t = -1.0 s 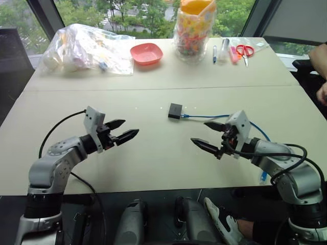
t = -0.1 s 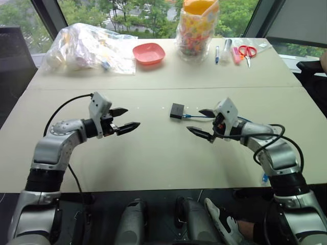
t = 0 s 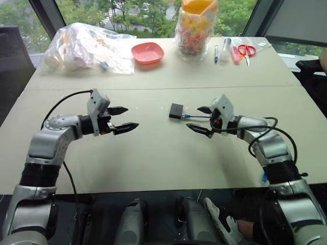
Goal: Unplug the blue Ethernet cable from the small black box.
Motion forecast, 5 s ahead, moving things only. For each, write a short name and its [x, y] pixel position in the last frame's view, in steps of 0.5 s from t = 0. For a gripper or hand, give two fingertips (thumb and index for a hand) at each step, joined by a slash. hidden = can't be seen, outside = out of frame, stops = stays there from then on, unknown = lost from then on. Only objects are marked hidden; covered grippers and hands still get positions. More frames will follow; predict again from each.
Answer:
small black box: [176, 111] [174, 105] [173, 99] [169, 96] [167, 95] [167, 91] [166, 86] [165, 85] [165, 86] stops
blue Ethernet cable: [246, 126] [244, 122] [243, 117] [240, 115] [238, 115] [238, 115] [238, 115] [239, 115] [242, 113] [241, 116] [240, 118]
left gripper: [128, 109]/[139, 124] [137, 102]/[146, 112] [145, 94]/[153, 100] [152, 88]/[159, 92] [161, 88]/[164, 92] [163, 85]/[164, 89] [162, 79]/[162, 83] [162, 78]/[162, 82] [161, 79]/[161, 83] stops
right gripper: [197, 108]/[186, 125] [190, 105]/[183, 116] [183, 101]/[181, 107] [178, 99]/[177, 102] [176, 99]/[175, 102] [175, 93]/[174, 101] [174, 89]/[175, 93] [175, 86]/[176, 89] [177, 84]/[176, 90] [174, 87]/[174, 92] [172, 90]/[173, 93]

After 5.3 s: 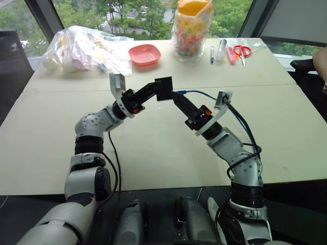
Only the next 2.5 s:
small black box: [164, 89] [153, 86] [140, 83] [156, 91] [167, 95] [175, 102]
blue Ethernet cable: [239, 119] [258, 113] [283, 106] [284, 105] [270, 117] [265, 120]
left gripper: [161, 82]/[160, 86] [150, 79]/[150, 84] [136, 76]/[136, 81] [153, 85]/[154, 89] [164, 89]/[167, 93] [172, 94]/[180, 101]
right gripper: [171, 91]/[173, 94] [192, 83]/[192, 86] [216, 72]/[217, 75] [218, 77]/[218, 80] [214, 104]/[206, 108] [213, 111]/[198, 114]
human hand: [324, 91]/[326, 94] outside outside outside [313, 103]/[318, 109] outside

